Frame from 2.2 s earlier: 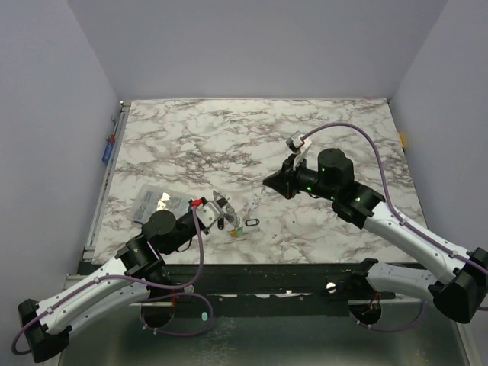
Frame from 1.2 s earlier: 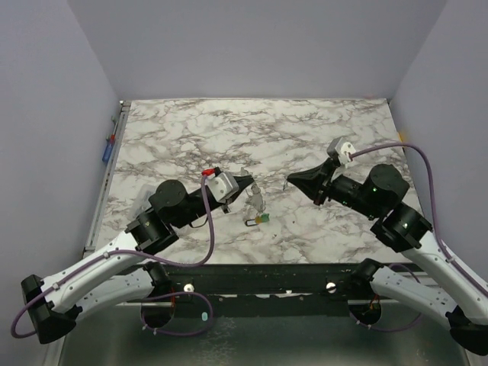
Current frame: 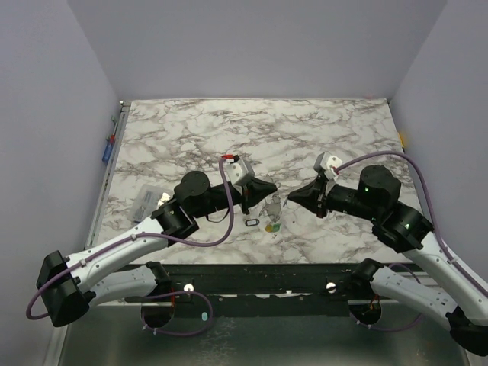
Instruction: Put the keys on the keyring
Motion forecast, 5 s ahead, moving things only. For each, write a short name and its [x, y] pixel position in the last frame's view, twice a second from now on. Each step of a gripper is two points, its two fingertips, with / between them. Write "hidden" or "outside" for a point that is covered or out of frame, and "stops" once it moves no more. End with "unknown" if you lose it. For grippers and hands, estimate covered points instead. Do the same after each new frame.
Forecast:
metal keyring plate with green and yellow tags: [272, 205] [276, 209] [277, 212] [279, 213] [278, 215] [278, 214] [268, 213] [248, 213] [243, 218] stops
key with blue tag: [286, 201] [285, 199] [284, 196] [283, 195] [284, 194] [285, 206] [293, 223] [304, 225] stops
robot's left gripper: [277, 187]/[277, 187] [279, 190]/[279, 190] [280, 192]/[280, 192] [281, 194]/[281, 194] [281, 193]/[281, 193] [281, 194]/[281, 194] [277, 191]/[277, 191] [248, 192]/[248, 192] [242, 203]/[242, 203] stops
robot's right gripper: [289, 195]/[289, 195] [288, 194]/[288, 194] [287, 190]/[287, 190] [285, 188]/[285, 188] [286, 184]/[286, 184] [286, 182]/[286, 182] [289, 179]/[289, 179] [299, 186]/[325, 187] [314, 209]/[330, 222] [315, 219]/[323, 227] [317, 220]/[318, 221]

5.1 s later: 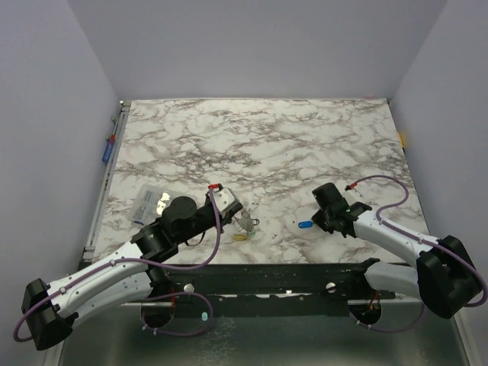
metal keyring plate with green and yellow tags: [245, 221] [248, 217] [253, 215] [258, 214] [264, 213] [272, 212] [276, 214] stops
key with blue tag: [306, 224] [312, 203] [307, 195] [296, 195] [289, 196] [288, 199] stops
robot's left gripper: [243, 206]/[243, 206] [245, 204]/[245, 204] [253, 192]/[253, 192] [258, 192]/[258, 192] [263, 195]/[263, 195] [272, 193]/[272, 193] [277, 194]/[277, 194] stops
robot's right gripper: [317, 220]/[317, 220] [320, 201]/[320, 201] [319, 178]/[319, 178] [295, 185]/[295, 185] [289, 187]/[289, 187] [289, 188]/[289, 188] [288, 188]/[288, 188] [285, 188]/[285, 188] stops

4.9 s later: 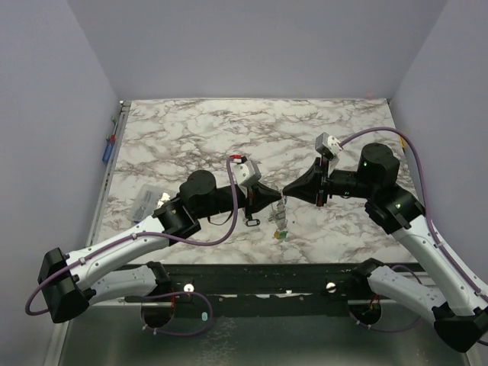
metal keyring plate with green and yellow tags: [278, 215] [277, 214] [277, 213] [277, 213] [276, 214] [273, 209] [271, 207] [272, 205] [273, 207] stops
key with blue tag: [285, 199] [284, 196] [284, 195] [285, 192] [286, 189] [284, 192] [280, 192] stops
robot's right gripper: [283, 190]/[283, 190] [283, 186]/[283, 186] [284, 184]/[284, 184] [284, 183]/[284, 183] [285, 177]/[285, 177] [284, 181]/[284, 181] [280, 178]/[280, 178] [278, 178]/[278, 178] [279, 175]/[279, 175] [280, 179]/[285, 174] [287, 189]/[293, 171]

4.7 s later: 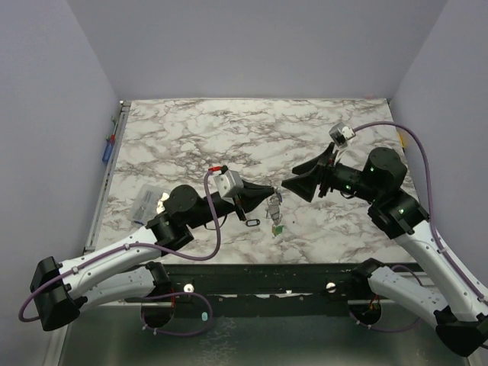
metal keyring plate with green and yellow tags: [274, 210] [275, 211] [279, 213] [279, 213] [279, 212] [279, 209] [280, 207] [283, 212] [284, 219] stops
key with blue tag: [279, 197] [280, 196] [284, 201] [286, 203] [287, 202] [287, 200] [289, 198] [294, 204] [299, 215] stops
robot's left gripper: [274, 189]/[274, 189] [276, 190]/[276, 190] [279, 194]/[279, 194] [281, 194]/[281, 194] [281, 193]/[281, 193] [281, 188]/[282, 191] [274, 185]/[278, 197] [270, 175]/[276, 195] [284, 192]/[285, 208] [287, 196]/[286, 208] [289, 190]/[289, 211]
robot's right gripper: [283, 182]/[292, 170] [286, 193]/[290, 173] [288, 199]/[287, 182] [284, 194]/[284, 187] [284, 192]/[283, 190] [285, 188]/[285, 188] [288, 186]/[288, 186] [290, 190]/[290, 190] [293, 200]/[293, 200] [293, 203]/[293, 203] [292, 205]/[292, 205]

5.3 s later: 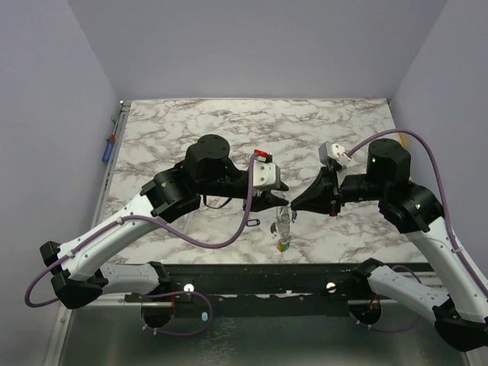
metal keyring plate with green and yellow tags: [282, 223] [277, 227] [282, 223] [284, 218] [284, 217] [283, 218] [282, 222] [285, 216] [284, 210] [283, 201] [286, 204]
key with blue tag: [294, 215] [292, 213] [296, 214] [294, 210] [291, 204] [290, 208] [289, 211] [289, 207] [289, 198] [291, 189] [294, 191]
robot's left gripper: [289, 191]/[289, 203] [291, 194]/[291, 203] [292, 203]/[292, 203] [290, 198]/[290, 198] [290, 197]/[290, 197] [290, 199]/[290, 199] [291, 199]/[291, 199] [291, 195]/[291, 195] [291, 182]/[291, 182] [290, 173]/[290, 173] [292, 179]/[292, 179]
robot's right gripper: [292, 205]/[292, 205] [292, 205]/[292, 205] [292, 205]/[292, 205] [297, 210]/[299, 190] [297, 203]/[298, 189] [293, 202]/[293, 198] [294, 202]/[294, 202] [293, 201]/[293, 201] [294, 188]/[294, 188] [299, 184]/[299, 184] [302, 186]/[308, 170]

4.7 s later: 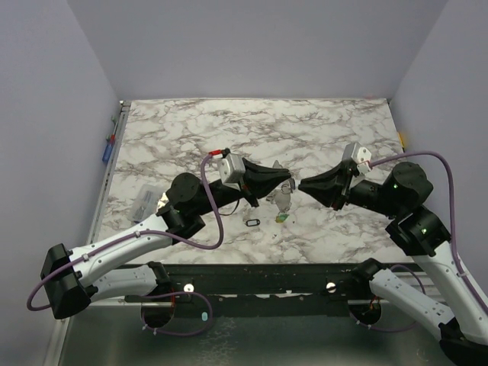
metal keyring plate with green and yellow tags: [282, 195] [288, 210] [288, 217] [285, 217] [283, 220] [282, 217] [283, 218] [284, 222] stops
key with blue tag: [292, 184] [295, 196] [296, 203] [296, 206] [295, 209] [292, 210] [294, 212] [295, 215] stops
robot's left gripper: [290, 172]/[290, 172] [294, 185]/[294, 185] [295, 193]/[295, 193] [295, 192]/[295, 192] [293, 193]/[293, 193] [287, 187]/[288, 197] [279, 173]/[284, 199] [291, 184]/[291, 198] [292, 196]/[290, 207] [295, 199]/[294, 204] [295, 204]/[295, 204]
robot's right gripper: [299, 185]/[301, 181] [302, 190]/[307, 171] [295, 199]/[296, 186] [294, 198]/[294, 193] [293, 196]/[293, 195] [289, 196]/[289, 196] [292, 198]/[292, 198] [294, 203]/[294, 203] stops

